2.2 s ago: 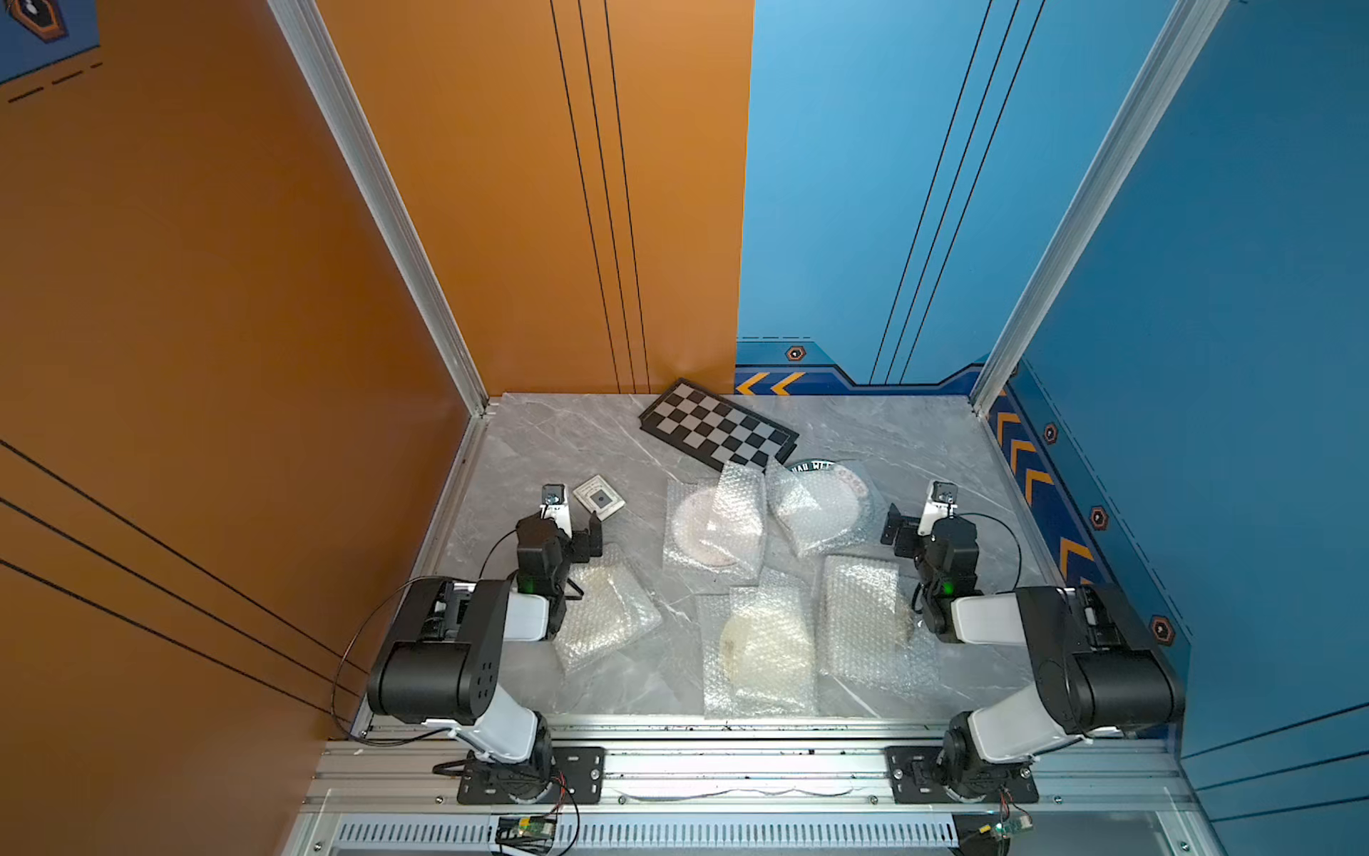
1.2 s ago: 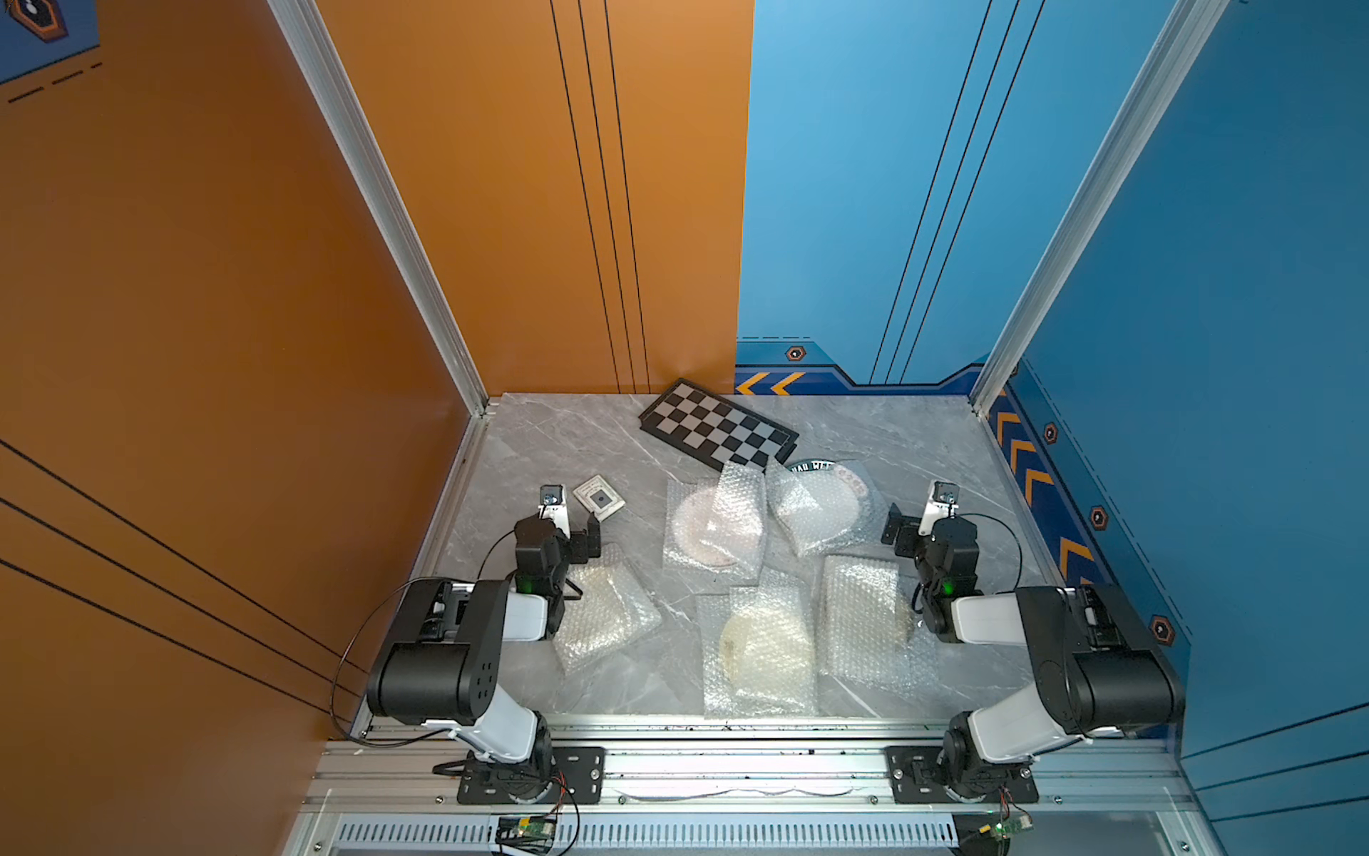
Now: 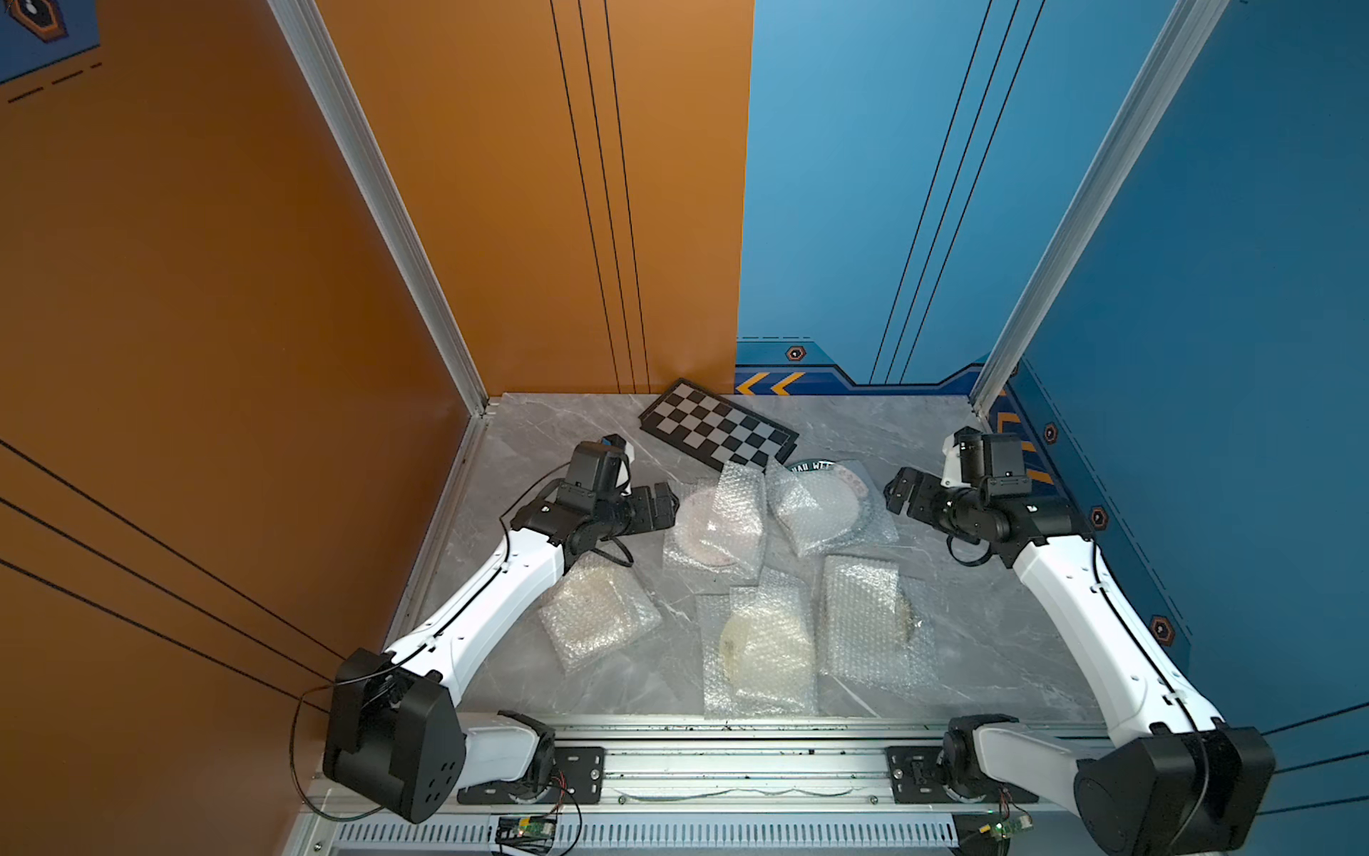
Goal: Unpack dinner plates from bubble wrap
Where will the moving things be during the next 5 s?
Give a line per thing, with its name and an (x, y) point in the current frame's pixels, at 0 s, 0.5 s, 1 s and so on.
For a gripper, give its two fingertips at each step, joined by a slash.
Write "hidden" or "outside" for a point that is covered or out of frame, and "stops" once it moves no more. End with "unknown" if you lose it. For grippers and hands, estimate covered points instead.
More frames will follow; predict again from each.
cream patterned dinner plate: (764, 644) (764, 644) (764, 644) (764, 644) (759, 640) (746, 629) stops
clear bubble wrap sheet: (759, 648) (759, 648) (759, 648) (759, 648) (755, 644) (743, 632) stops
robot's left gripper: (630, 512)/(678, 503) (679, 565)/(727, 560) (690, 602)/(737, 598) (686, 634)/(725, 626) (708, 628)/(725, 624) (707, 603)/(709, 602) stops
robot's right gripper: (886, 490)/(937, 511) (840, 572)/(895, 582) (814, 617)/(866, 623) (779, 626)/(827, 632) (771, 631)/(814, 637) (762, 625)/(800, 629) (739, 603)/(784, 599) (718, 642)/(764, 620) (710, 661)/(752, 631) (722, 659)/(758, 626) (706, 677)/(741, 638)

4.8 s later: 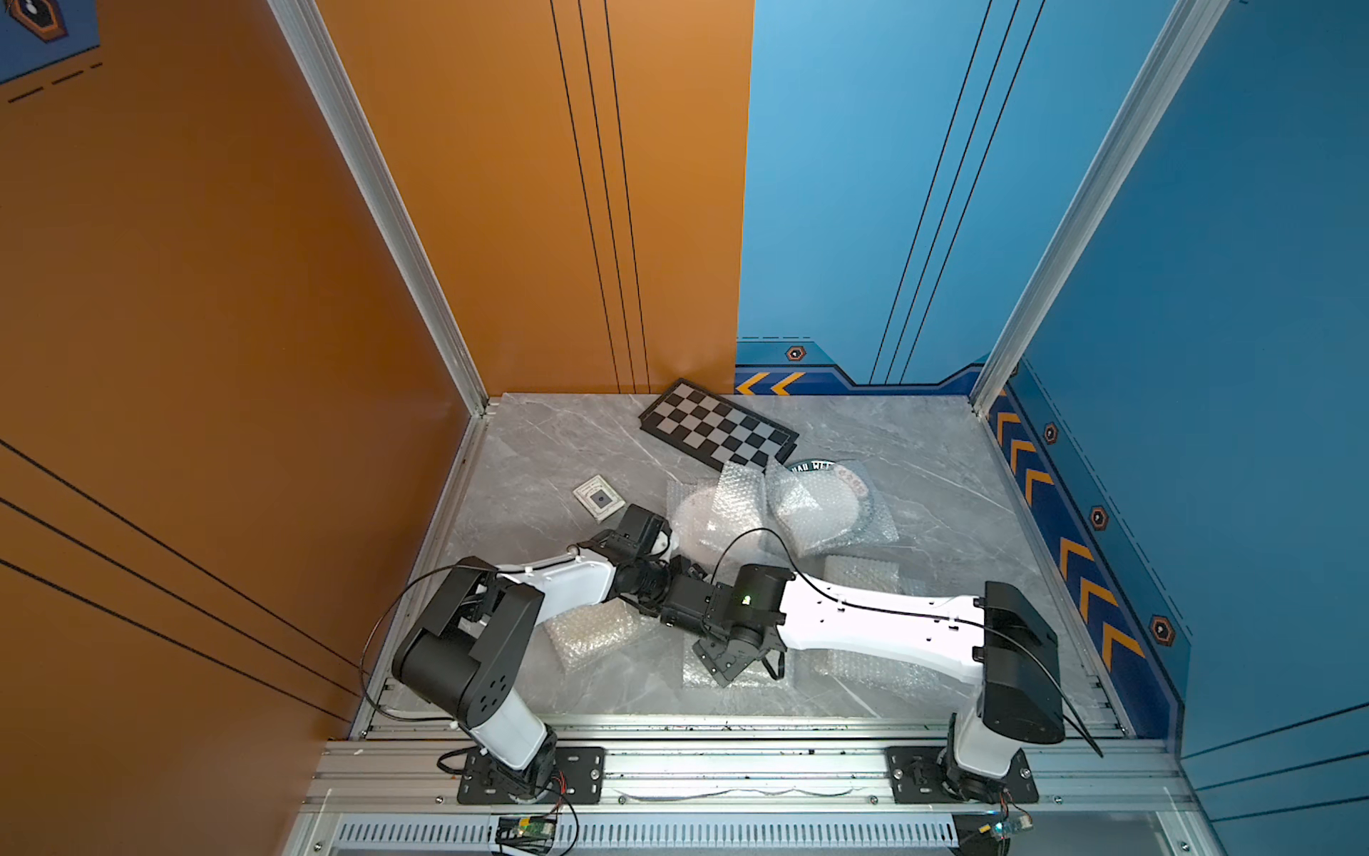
clear bubble wrap sheet: (740, 629) (740, 629) (740, 629) (740, 629) (740, 629) (741, 629) (742, 627) (749, 627) (755, 625) (770, 618) (784, 614)
robot's right gripper: (719, 660)/(757, 626) (709, 681)/(742, 642) (708, 677)/(738, 642) (719, 671)/(743, 642) (726, 663)/(745, 640) (728, 660)/(739, 649) (737, 652)/(744, 646) (765, 632)/(770, 630) (792, 620)/(795, 620) (857, 631)/(866, 634) (870, 616)/(901, 628)

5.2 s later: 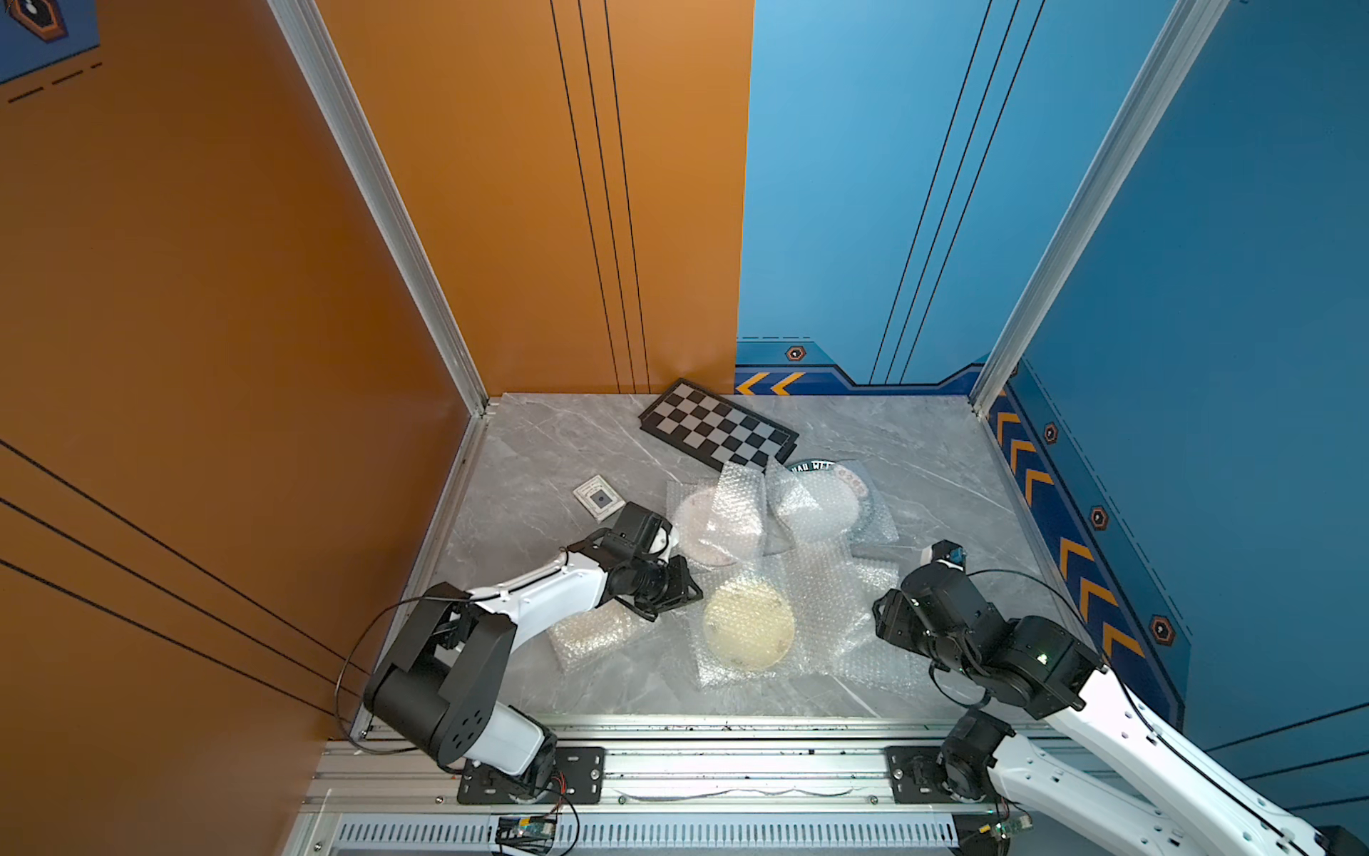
clear bubble wrap sheet: (787, 614) (786, 615) (781, 618) (772, 623) (772, 626) (772, 629) (772, 633) (773, 640) stops
robot's left gripper: (696, 599)/(702, 596) (700, 604)/(709, 600) (734, 606)/(735, 606) (740, 601)/(741, 601) (733, 612)/(734, 612) (727, 618)/(728, 618) (713, 623)/(730, 625) (662, 616)/(684, 605) (673, 634)/(696, 619) (678, 611)/(702, 601) (676, 617)/(698, 611)
robot's right gripper: (874, 607)/(907, 619) (858, 574)/(895, 583) (804, 589)/(850, 607) (758, 586)/(806, 613) (754, 565)/(802, 601) (759, 558)/(806, 595) (797, 601)/(798, 602) (821, 656)/(822, 656) stops

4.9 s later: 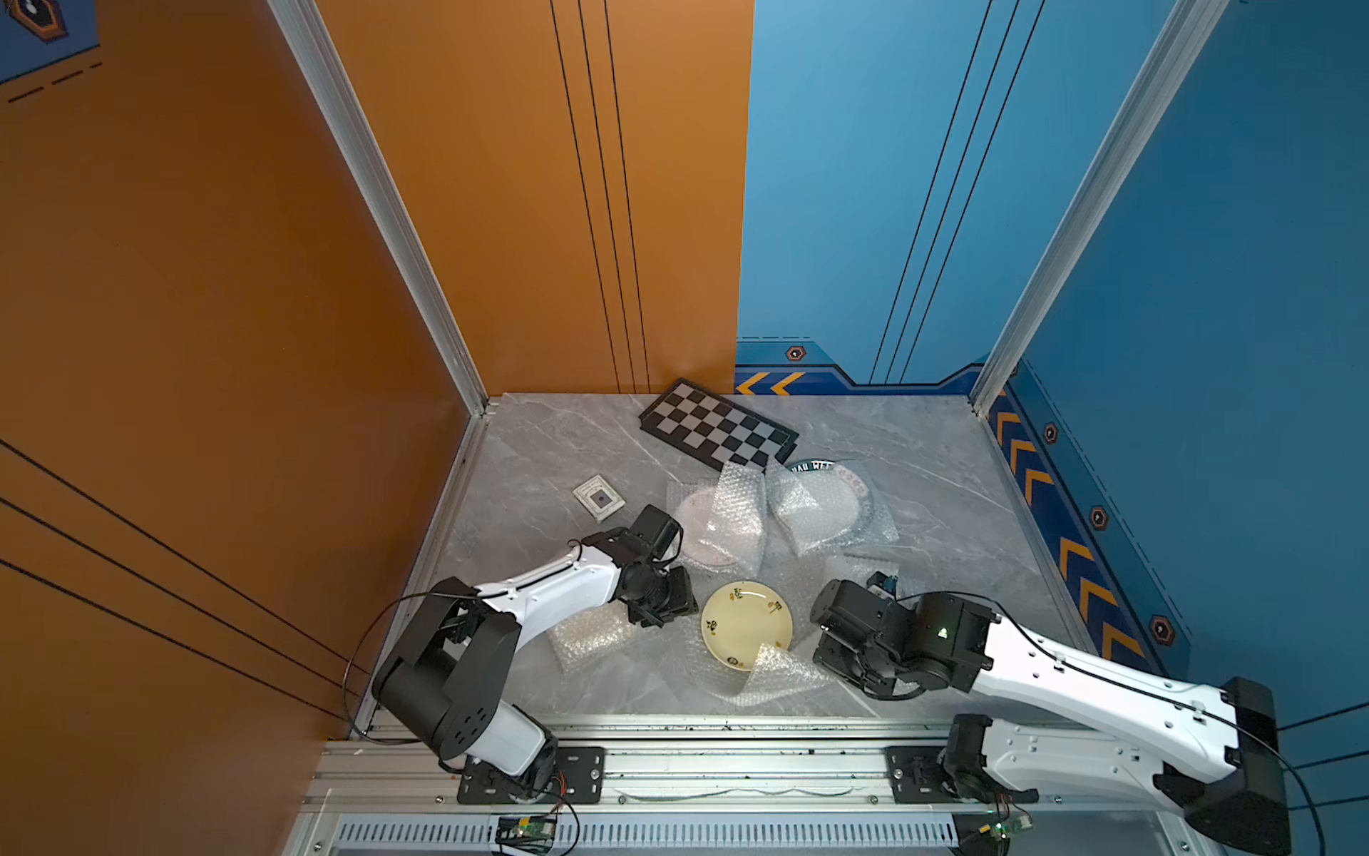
cream patterned dinner plate: (747, 625) (744, 623) (747, 623) (744, 618) (744, 618) (721, 610) (698, 601) (676, 593) (672, 593) (680, 597) (684, 599)
clear bubble wrap sheet: (772, 644) (770, 644) (770, 640) (757, 636) (757, 636) (739, 625) (722, 614) (711, 611) (714, 610) (725, 607) (734, 607)
square bubble-wrapped beige package: (597, 612) (597, 612) (597, 612) (597, 612) (597, 612) (582, 613) (568, 614) (551, 615) stops
bubble-wrapped pinkish white plate: (714, 524) (714, 524) (714, 524) (714, 524) (714, 524) (712, 520) (709, 515) (703, 508) stops
robot's left gripper: (675, 617)/(698, 610) (686, 615)/(702, 612) (689, 606)/(690, 605) (658, 583)/(670, 578) (678, 588)/(699, 579) (708, 586)/(709, 585) (669, 566)/(670, 566) (627, 559)/(627, 558) (617, 574)/(618, 573) (630, 587)/(631, 587) (616, 596)/(638, 576)
robot's right gripper: (828, 660)/(828, 661) (826, 659)/(827, 659) (827, 653)/(828, 653) (801, 638)/(802, 638) (801, 640)/(802, 641) (805, 644)/(806, 644) (789, 641)/(789, 642) (757, 653)/(758, 653) (786, 663)/(786, 663) (814, 625)/(815, 625) (823, 645)/(844, 650)

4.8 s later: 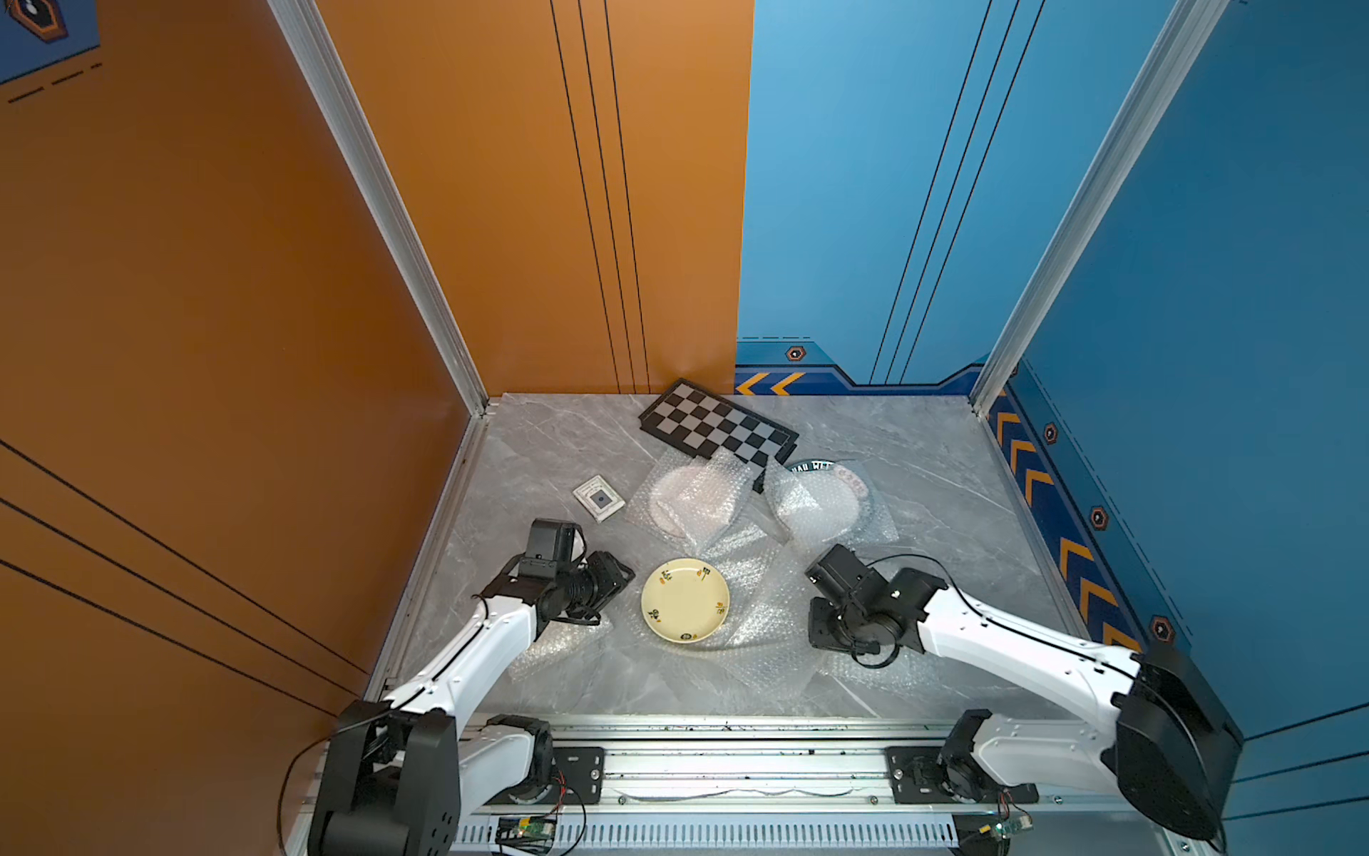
robot's left gripper: (615, 592)/(634, 574) (615, 613)/(638, 591) (622, 608)/(648, 587) (627, 599)/(654, 578) (621, 590)/(644, 569) (619, 598)/(641, 576) (626, 596)/(645, 576) (636, 601)/(654, 583) (647, 605)/(662, 592) stops
robot's right gripper: (810, 633)/(828, 637) (831, 642)/(863, 652) (752, 571)/(787, 575) (708, 590)/(738, 593) (702, 575)/(731, 580) (707, 573)/(735, 578) (710, 584)/(734, 588) (711, 587)/(732, 590) (708, 593)/(729, 596) stops

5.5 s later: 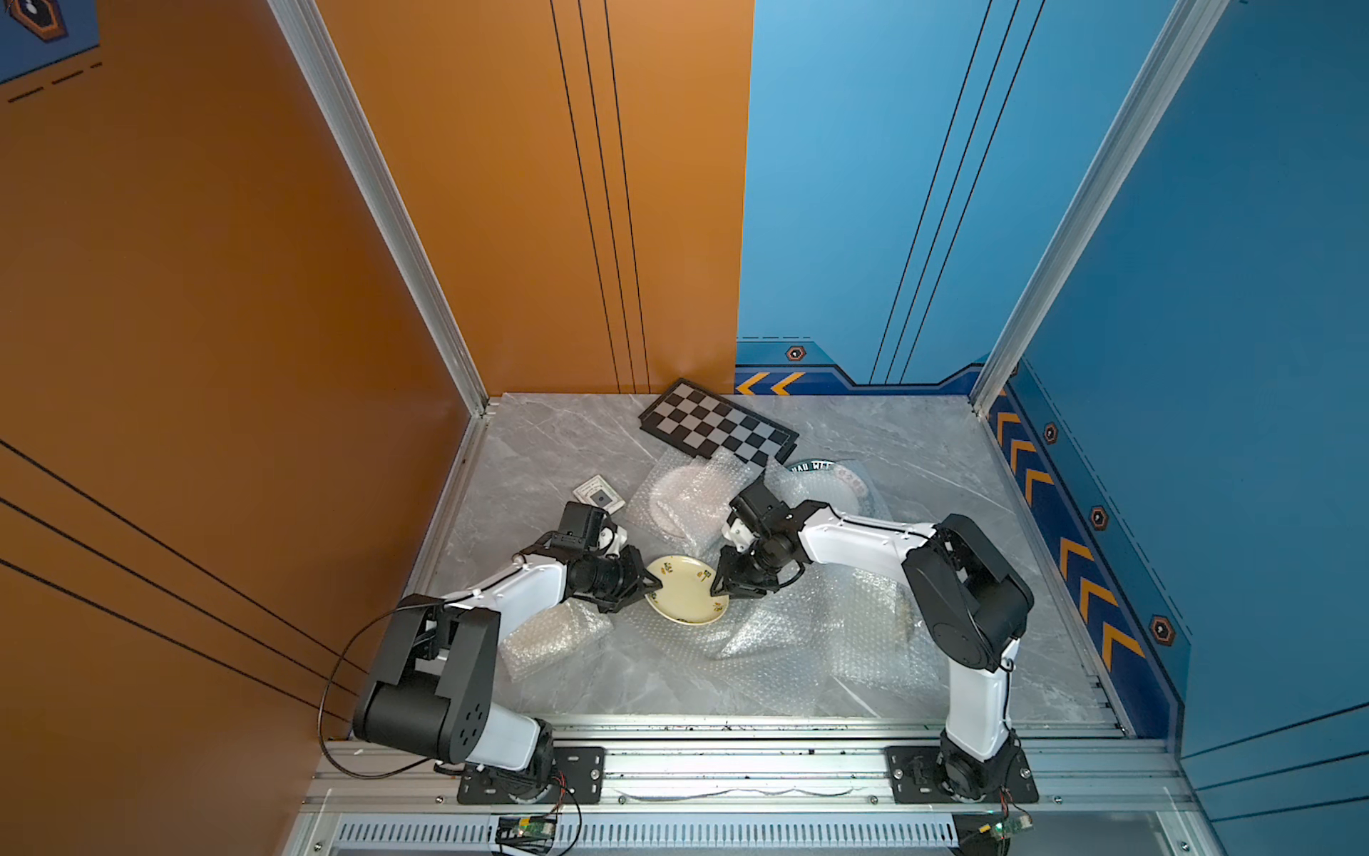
cream patterned dinner plate: (687, 588) (669, 559) (647, 522) (612, 465) (595, 450) (587, 451) (580, 453) (573, 454) stops
robot's left gripper: (659, 588)/(662, 586) (645, 576)/(647, 573) (620, 518)/(622, 515) (588, 474)/(589, 471) (570, 460)/(571, 457) (556, 460)/(557, 457) (554, 465)/(555, 462) (553, 464)/(554, 461) (547, 466)/(548, 463) (545, 473)/(548, 456) (538, 484)/(544, 455)
robot's right gripper: (712, 593)/(725, 596) (716, 569)/(732, 573) (723, 543)/(742, 549) (737, 530)/(758, 538) (744, 535)/(766, 543) (739, 535)/(761, 543) (732, 528)/(754, 536) stops

